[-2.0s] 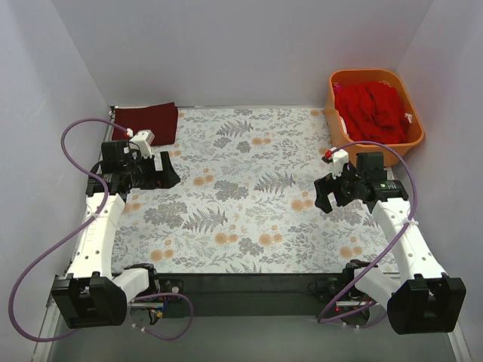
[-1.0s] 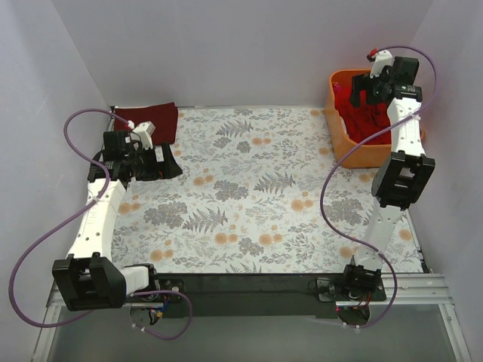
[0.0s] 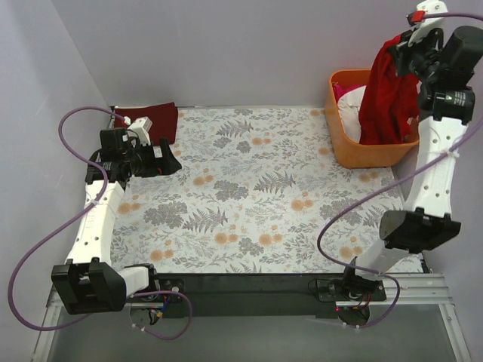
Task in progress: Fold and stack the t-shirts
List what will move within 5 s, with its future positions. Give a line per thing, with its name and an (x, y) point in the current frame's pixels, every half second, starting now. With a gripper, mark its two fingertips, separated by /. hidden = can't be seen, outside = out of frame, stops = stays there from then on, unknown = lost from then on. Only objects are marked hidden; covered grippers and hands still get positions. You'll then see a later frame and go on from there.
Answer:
bright red t-shirt: (388, 97) (345, 76) (279, 164) (266, 189) (266, 190) (268, 190) (257, 189) (248, 189) (245, 190) (246, 188) (251, 195)
robot's left gripper: (159, 168)/(181, 165) (158, 166)/(181, 163) (160, 165)/(182, 165) (207, 200)/(219, 212) (230, 216)/(240, 234) (224, 217)/(225, 218) (173, 207)/(174, 207) (174, 192)/(175, 193) (175, 195)/(176, 196) (177, 184)/(178, 184) (178, 189)/(179, 190)
robot's right gripper: (391, 45)/(391, 45) outside (297, 114)/(314, 98) (298, 185)/(315, 175) (310, 204)/(325, 198) (315, 211)/(315, 211) (320, 208)/(320, 208) (312, 172)/(312, 172) (300, 183)/(300, 183) (307, 182)/(307, 182) (313, 198)/(313, 198)

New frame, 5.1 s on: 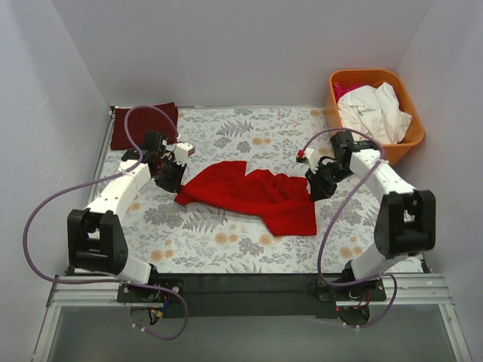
bright red t-shirt: (252, 196) (251, 195) (251, 195) (255, 187) (261, 167) (263, 125) (273, 147) (256, 218) (242, 234) (237, 226) (235, 225)
robot's left gripper: (179, 190)/(180, 191) (180, 195)/(181, 196) (181, 197)/(182, 198) (181, 202)/(182, 202) (174, 133)/(176, 134) (145, 85)/(147, 86) (90, 116)/(93, 117) (157, 138)/(159, 139) (187, 177)/(188, 178) (182, 152)/(189, 154) (164, 169)/(171, 171)
robot's right gripper: (311, 200)/(311, 200) (319, 221)/(325, 214) (313, 229)/(319, 222) (311, 225)/(311, 225) (335, 114)/(335, 114) (385, 45)/(385, 45) outside (359, 98)/(359, 98) (309, 152)/(309, 152) (298, 138)/(310, 126) (304, 160)/(311, 150)

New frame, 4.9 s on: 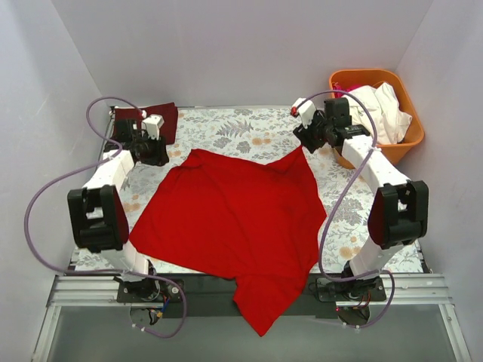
robot's left gripper: (162, 158)/(169, 160) (165, 208)/(170, 210) (163, 223)/(168, 225) (189, 164)/(196, 166) (196, 160)/(203, 161) (197, 163)/(203, 164) (197, 164)/(204, 166) (196, 164)/(201, 165) (194, 157)/(195, 158) (181, 145)/(183, 145) (180, 150)/(181, 150)
robot's right gripper: (302, 143)/(312, 132) (310, 203)/(314, 195) (312, 199)/(316, 191) (305, 186)/(310, 178) (306, 200)/(310, 194) (307, 202)/(311, 197) (308, 201)/(312, 195) (308, 201)/(312, 195) (308, 200)/(312, 195) (307, 199)/(312, 193) (295, 155)/(301, 147)

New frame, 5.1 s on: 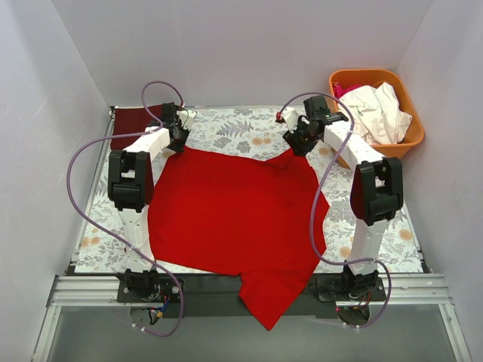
bright red t-shirt: (235, 221) (235, 221) (235, 221) (235, 220) (235, 220) (235, 220) (235, 220) (235, 220) (235, 220) (235, 220) (240, 210)
robot's left gripper: (180, 150)/(181, 150) (180, 150)/(182, 150) (181, 150)/(182, 151) (179, 149)/(180, 149) (177, 148)/(178, 149) (173, 150)/(174, 150) (174, 149)/(176, 149) (176, 150)/(177, 150) (176, 150)/(177, 150) (176, 150)/(177, 150) (168, 144)/(169, 144)
robot's right gripper: (295, 155)/(300, 148) (283, 171)/(284, 169) (279, 160)/(280, 158) (272, 146)/(275, 142) (287, 143)/(291, 137) (299, 169)/(303, 164) (298, 143)/(305, 136) (298, 153)/(309, 148) (297, 160)/(308, 156) (301, 155)/(301, 155) (304, 133)/(304, 133)

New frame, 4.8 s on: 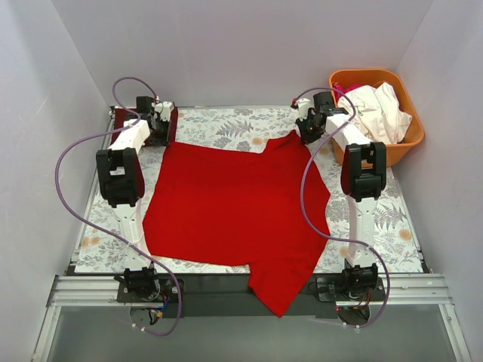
robot's left gripper: (169, 146)/(170, 146) (170, 143)/(170, 143) (160, 146)/(161, 146) (159, 166)/(160, 167) (158, 171)/(158, 172) (158, 173)/(158, 174) (157, 185)/(158, 186) (176, 163)/(181, 167) (250, 162)/(256, 165) (268, 166)/(274, 169) (274, 167)/(279, 169)
robot's right gripper: (303, 142)/(303, 142) (304, 134)/(304, 134) (307, 139)/(307, 139) (310, 161)/(310, 161) (309, 183)/(309, 183) (309, 184)/(309, 184) (310, 192)/(312, 190) (311, 189)/(315, 186) (312, 176)/(317, 175) (311, 179)/(316, 178) (312, 182)/(312, 182)

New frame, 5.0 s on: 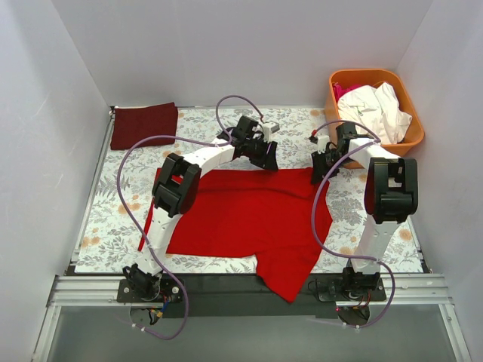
robot's left gripper: (272, 167)/(278, 170) (277, 167)/(278, 168) (274, 168)/(279, 170) (277, 175)/(278, 175) (273, 177)/(274, 177) (269, 186)/(270, 186) (269, 185)/(269, 186) (268, 186)/(268, 186) (262, 194)/(263, 196) (253, 199)/(254, 200) (181, 169)/(184, 169)
robot's right gripper: (312, 182)/(313, 182) (312, 181)/(312, 181) (310, 181)/(310, 181) (309, 183)/(309, 183) (309, 192)/(309, 192) (308, 198)/(308, 198) (304, 204)/(304, 204) (300, 208)/(300, 208) (303, 214)/(303, 214) (304, 223)/(306, 220) (307, 179)/(310, 176)

